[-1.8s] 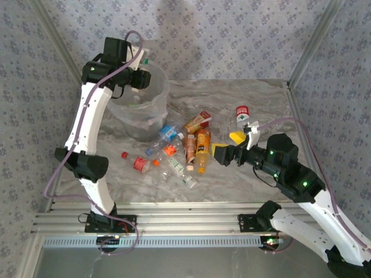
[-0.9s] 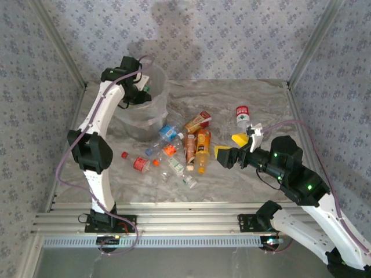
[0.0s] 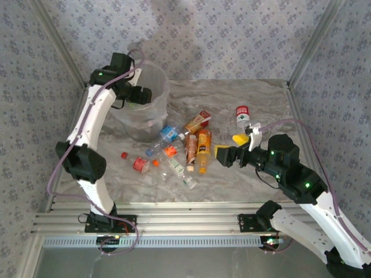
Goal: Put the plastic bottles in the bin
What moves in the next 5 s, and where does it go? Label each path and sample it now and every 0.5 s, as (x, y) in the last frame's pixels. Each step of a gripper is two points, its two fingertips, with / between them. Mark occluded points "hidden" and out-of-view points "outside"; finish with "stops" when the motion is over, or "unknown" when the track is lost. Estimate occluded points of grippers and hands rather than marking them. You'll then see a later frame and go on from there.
clear bottle with white-green label: (180, 171) (180, 171) (180, 171) (180, 171) (180, 171) hidden hidden (182, 167) (192, 151) (201, 135) (203, 132)
robot's left gripper: (128, 96)/(147, 99) (128, 94)/(149, 97) (159, 118)/(170, 125) (166, 124)/(172, 136) (167, 128)/(173, 140) (167, 128)/(173, 140) (167, 128)/(173, 140) (167, 127)/(173, 139) (171, 128)/(183, 135) (178, 133)/(193, 128) (191, 131)/(203, 124)
robot's right gripper: (215, 146)/(232, 138) (214, 146)/(233, 143) (200, 168)/(213, 164) (193, 179)/(204, 173) (184, 182)/(195, 174) (182, 186)/(192, 176) (185, 188)/(192, 180) (190, 184)/(197, 178) (197, 169)/(204, 165) (206, 154)/(214, 152) (204, 151)/(211, 148)

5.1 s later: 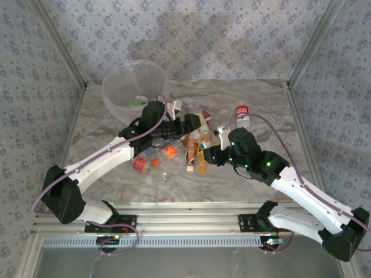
clear bottle with white-green label: (202, 132) (201, 130) (180, 111) (159, 92) (146, 83) (147, 88) (147, 93) hidden hidden (147, 101) (147, 101)
robot's left gripper: (193, 129)/(203, 123) (195, 127)/(201, 123) (187, 108)/(194, 108) (155, 77)/(166, 81) (133, 66)/(144, 70) (141, 79)/(151, 83) (143, 94)/(153, 98) (143, 101)/(158, 105) (137, 90)/(153, 94) (140, 103)/(156, 107) (160, 133)/(170, 144)
robot's right gripper: (204, 151)/(210, 148) (200, 151)/(211, 146) (201, 148)/(218, 139) (209, 141)/(226, 130) (212, 142)/(230, 132) (216, 145)/(234, 135) (217, 145)/(235, 136) (215, 146)/(234, 137) (212, 146)/(231, 140) (209, 154)/(222, 153) (196, 164)/(209, 164)

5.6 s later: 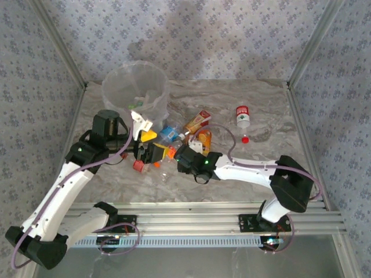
brown coffee bottle: (190, 151) (191, 151) (192, 149) (192, 149) (194, 147) (196, 143) (202, 129) (201, 128) (200, 129) (192, 120) (181, 108)
robot's left gripper: (157, 136)/(167, 149) (158, 136)/(168, 149) (157, 136)/(168, 149) (157, 136)/(169, 148) (157, 135)/(169, 147) (161, 135)/(173, 144) (175, 130)/(190, 132) (188, 127)/(203, 131) (193, 127)/(204, 126) (197, 125)/(203, 124) (177, 99)/(184, 100)
robot's right gripper: (183, 163)/(193, 164) (188, 162)/(197, 163) (186, 162)/(195, 162) (186, 163)/(196, 163) (188, 164)/(197, 164) (193, 158)/(201, 157) (199, 145)/(206, 144) (198, 147)/(203, 145) (196, 149)/(201, 148) (193, 150)/(202, 147) (200, 144)/(214, 135)

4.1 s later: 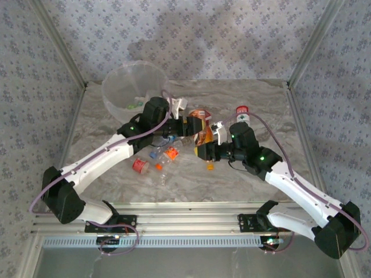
brown coffee bottle: (199, 130) (190, 118) (176, 103) (148, 84) (137, 84) (136, 92) (133, 96) (131, 98) stops
robot's left gripper: (194, 126)/(204, 125) (196, 123)/(202, 122) (171, 95)/(179, 96) (144, 75)/(153, 78) (130, 74)/(139, 77) (132, 89)/(139, 92) (127, 92)/(141, 97) (122, 82)/(140, 86) (138, 99)/(159, 107) (157, 135)/(174, 144) (168, 145)/(182, 154)
robot's right gripper: (195, 149)/(201, 148) (192, 150)/(203, 146) (203, 142)/(218, 133) (209, 137)/(226, 126) (210, 137)/(227, 125) (210, 139)/(227, 127) (212, 140)/(229, 129) (213, 141)/(229, 132) (211, 148)/(227, 138) stops

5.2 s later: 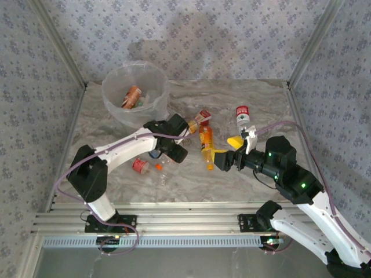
clear bottle with orange cap: (170, 154) (170, 154) (173, 156) (175, 134) (178, 111) (173, 83) (147, 72) (139, 80) (136, 89) (134, 98) (133, 102)
robot's left gripper: (167, 146)/(180, 156) (165, 151)/(178, 160) (167, 155)/(178, 163) (174, 152)/(182, 157) (186, 131)/(195, 136) (168, 82)/(179, 86) (142, 71)/(153, 74) (134, 81)/(145, 83) (135, 96)/(146, 99) (131, 100)/(146, 103) (133, 90)/(154, 92)

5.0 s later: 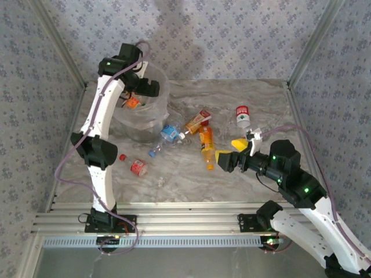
orange juice bottle: (207, 147) (207, 147) (207, 147) (207, 147) (207, 147) (208, 145) (210, 137) (212, 125) (209, 126) (207, 126) (200, 120)
robot's left gripper: (133, 90)/(154, 93) (135, 92)/(156, 92) (169, 118)/(182, 125) (176, 126)/(187, 136) (174, 125)/(186, 135) (174, 126)/(186, 135) (180, 127)/(195, 135) (191, 128)/(206, 128) (200, 124)/(212, 122) (206, 121)/(212, 119) (204, 119)/(209, 118)
robot's right gripper: (216, 152)/(231, 143) (219, 147)/(237, 142) (220, 150)/(235, 150) (208, 162)/(221, 163) (206, 165)/(216, 167) (206, 166)/(213, 167) (210, 158)/(216, 159) (212, 151)/(217, 150) (208, 152)/(213, 151) (206, 153)/(211, 151) (202, 154)/(212, 151)

